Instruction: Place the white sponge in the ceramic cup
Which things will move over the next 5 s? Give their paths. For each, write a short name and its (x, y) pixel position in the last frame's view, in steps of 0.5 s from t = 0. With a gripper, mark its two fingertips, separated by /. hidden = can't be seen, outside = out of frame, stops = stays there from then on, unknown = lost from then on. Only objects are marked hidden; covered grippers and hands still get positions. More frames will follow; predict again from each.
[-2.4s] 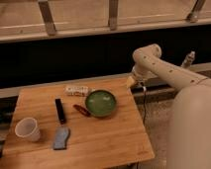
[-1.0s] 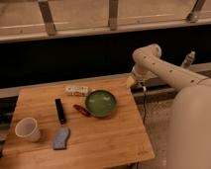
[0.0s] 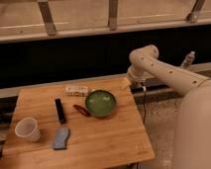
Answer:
robot's right gripper: (122, 89)/(137, 79) (103, 98)/(118, 85) (102, 99)/(117, 85) (98, 100)/(112, 85) (81, 112)/(93, 93) (80, 114)/(93, 94) (73, 123)/(83, 102) (68, 126)/(79, 103) (68, 122)/(79, 100) (63, 127)/(81, 108) (57, 131)/(76, 113)

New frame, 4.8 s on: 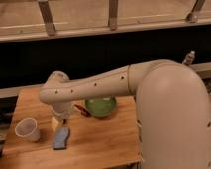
blue-gray sponge: (61, 138) (61, 138) (61, 138) (61, 138) (61, 138) (61, 139) (61, 141) (61, 140) (63, 134) (59, 125) (43, 117)
robot's right gripper: (58, 131)/(77, 113) (57, 131)/(76, 114) (53, 140)/(71, 121) (54, 143)/(71, 125) (52, 145)/(69, 128) (57, 143)/(65, 134) (60, 139)/(61, 138) (60, 139)/(61, 138) (63, 132)/(64, 131) (60, 122)/(61, 121) (46, 110)/(48, 109)

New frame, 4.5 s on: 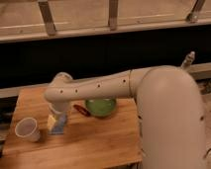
blue-gray sponge: (59, 125) (43, 117) (34, 113) (30, 111) (30, 112) (29, 116) (28, 120) (27, 122) (26, 123) (26, 124) (26, 127)
robot's right gripper: (60, 122)/(61, 121) (46, 110)/(48, 109) (34, 107)/(35, 106) (32, 104)/(33, 103) (33, 105)/(35, 103) (34, 109)/(35, 107) (32, 112)/(33, 110) (29, 112)/(30, 111) (28, 114)/(29, 112) (28, 116)/(29, 115) (31, 120)/(32, 118)

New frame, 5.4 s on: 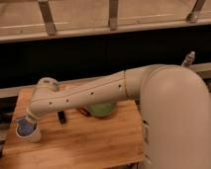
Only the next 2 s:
robot's right gripper: (30, 120)/(32, 118) (30, 120)/(32, 118) (28, 124)/(34, 115) (23, 131)/(39, 109) (23, 131)/(39, 108)

